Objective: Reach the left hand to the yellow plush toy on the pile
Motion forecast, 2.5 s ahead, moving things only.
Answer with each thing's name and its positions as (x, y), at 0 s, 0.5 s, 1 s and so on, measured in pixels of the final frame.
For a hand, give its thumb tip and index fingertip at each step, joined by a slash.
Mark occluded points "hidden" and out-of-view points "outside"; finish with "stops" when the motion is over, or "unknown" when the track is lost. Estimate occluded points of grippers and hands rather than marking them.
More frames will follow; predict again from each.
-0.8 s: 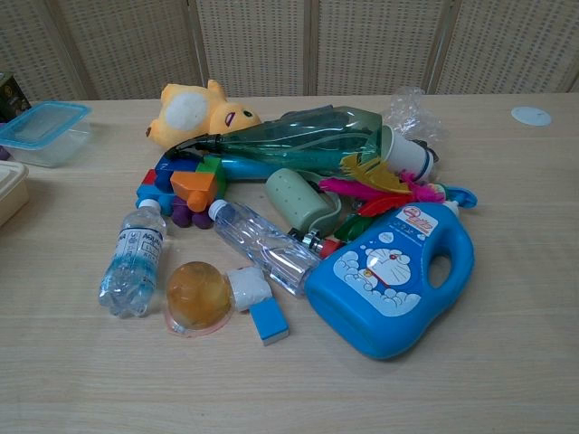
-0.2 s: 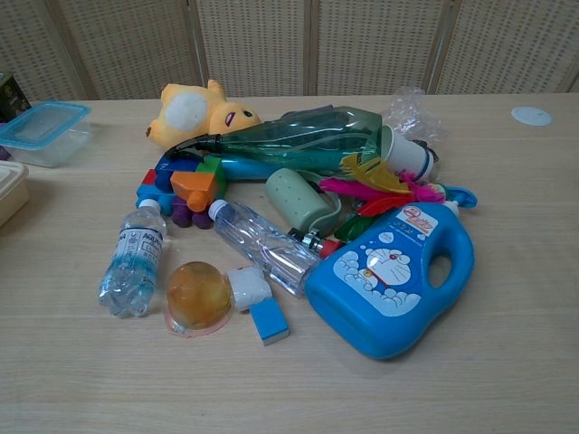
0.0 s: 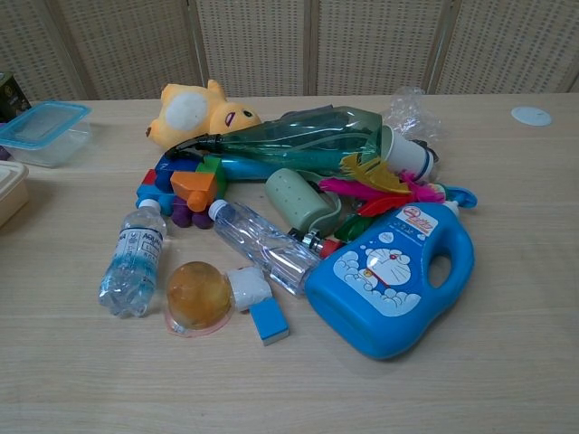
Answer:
left robot hand: outside (37, 121)/(72, 35) (135, 136)/(167, 66) (199, 159)/(221, 100) (233, 168)/(258, 126) (242, 158)/(261, 125)

